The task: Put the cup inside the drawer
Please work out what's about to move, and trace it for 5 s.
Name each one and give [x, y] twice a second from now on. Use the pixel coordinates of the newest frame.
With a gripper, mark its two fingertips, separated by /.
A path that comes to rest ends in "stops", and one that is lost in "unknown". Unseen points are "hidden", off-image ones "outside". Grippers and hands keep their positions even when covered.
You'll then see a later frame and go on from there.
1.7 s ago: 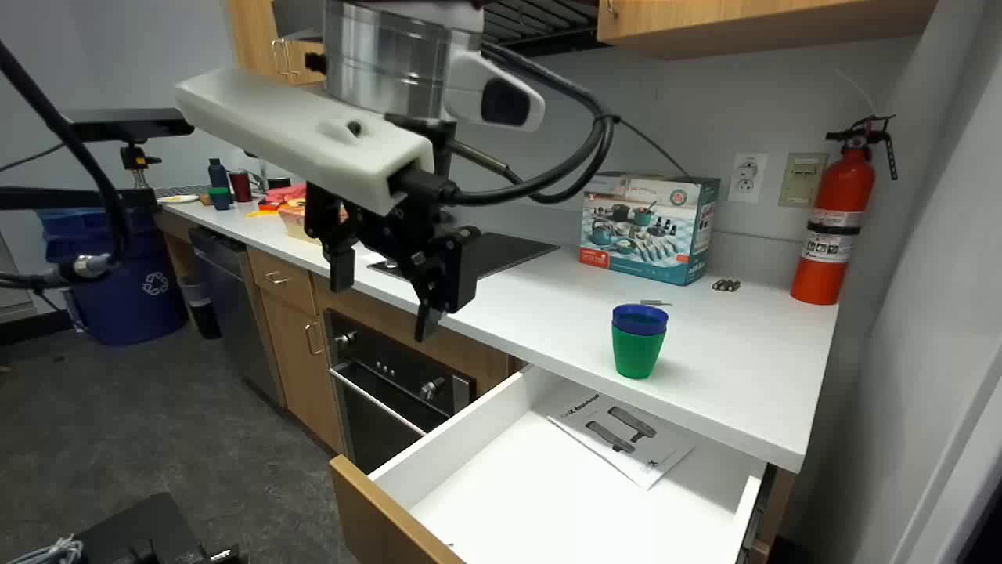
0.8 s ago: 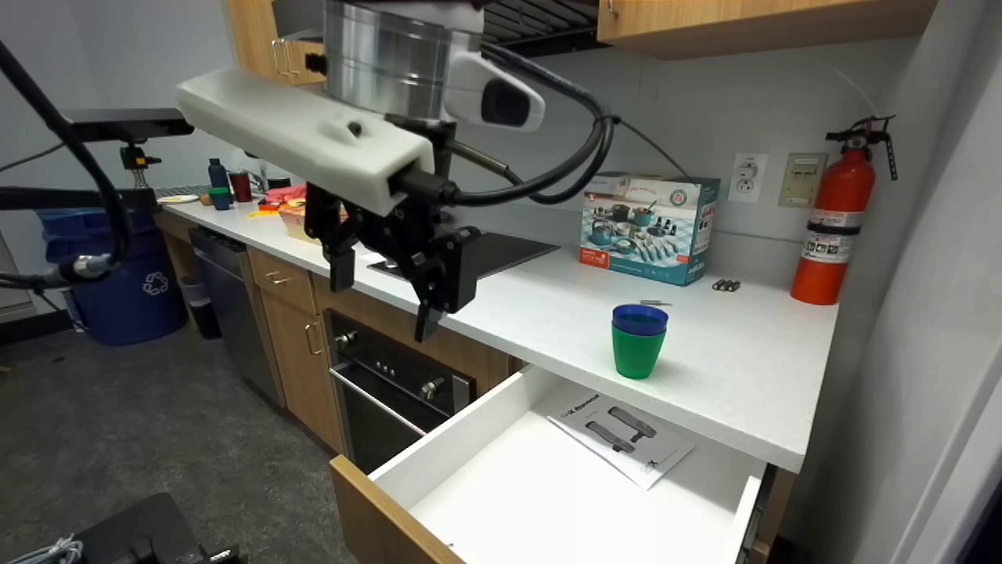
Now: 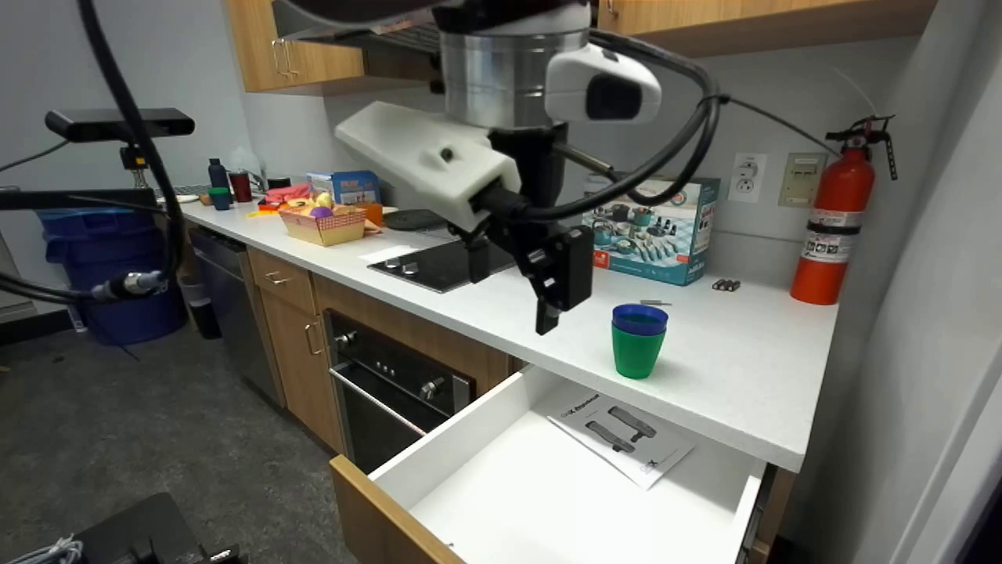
stacked green and blue cups: [639, 342] [639, 342] [639, 342] [639, 342] [639, 342] [639, 342] [639, 342] [639, 342] [635, 340] [627, 337] [607, 334]
gripper: [544, 329]/[482, 283] [625, 332]/[569, 296] [644, 323]/[590, 292] [645, 326]/[591, 295] [664, 352]/[616, 315] [676, 337]/[632, 305] [683, 329]/[640, 300] [673, 347]/[632, 319] [665, 354]/[642, 338] [647, 350]/[644, 347] [628, 340]/[625, 338]

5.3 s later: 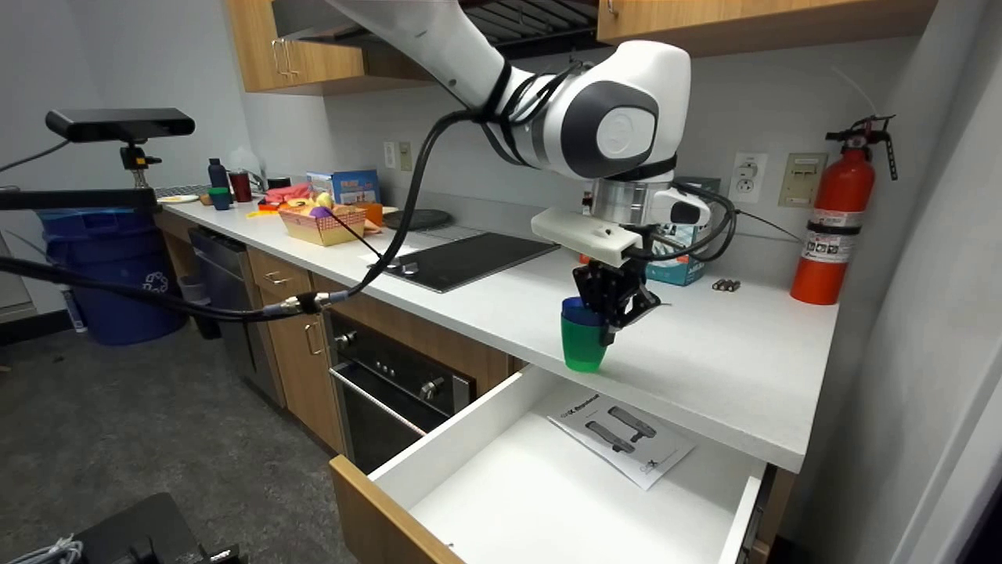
stacked green and blue cups: [587, 334] [581, 364] [574, 394] [568, 423] [570, 444] [568, 464] [567, 467] [569, 462] [571, 467] [572, 489] [578, 490]
gripper: [607, 346]/[603, 343] [600, 382]/[596, 380] [603, 417]/[599, 415] [591, 436]/[587, 434] [597, 462]/[593, 459] [587, 482]/[584, 478] [586, 489]/[583, 486] [588, 478]/[585, 475] [591, 483]/[588, 479] [592, 495]/[584, 486] [609, 492]/[576, 460]

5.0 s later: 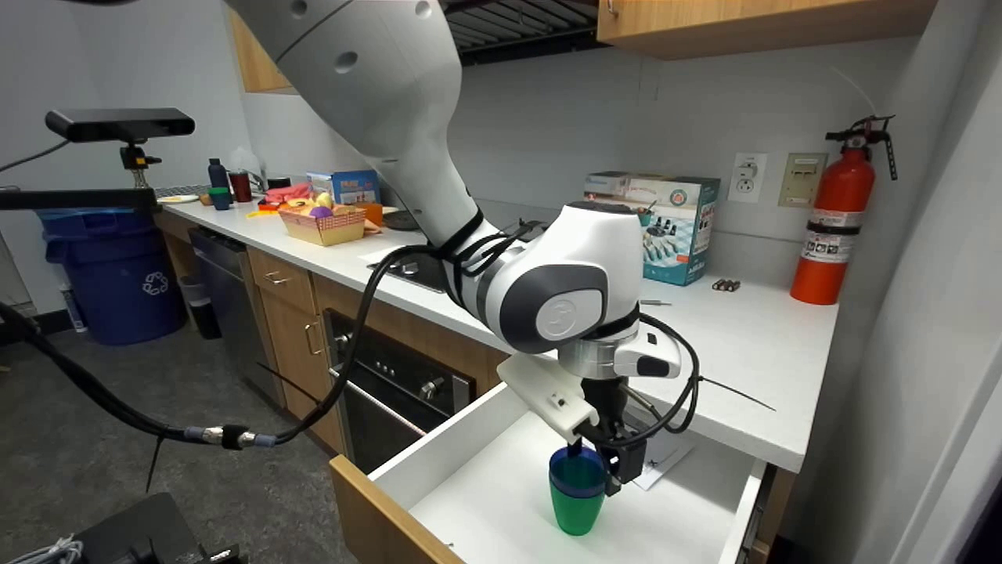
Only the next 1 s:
gripper: [609, 492]/[576, 460] [631, 425]/[584, 388] [608, 351]/[554, 325]

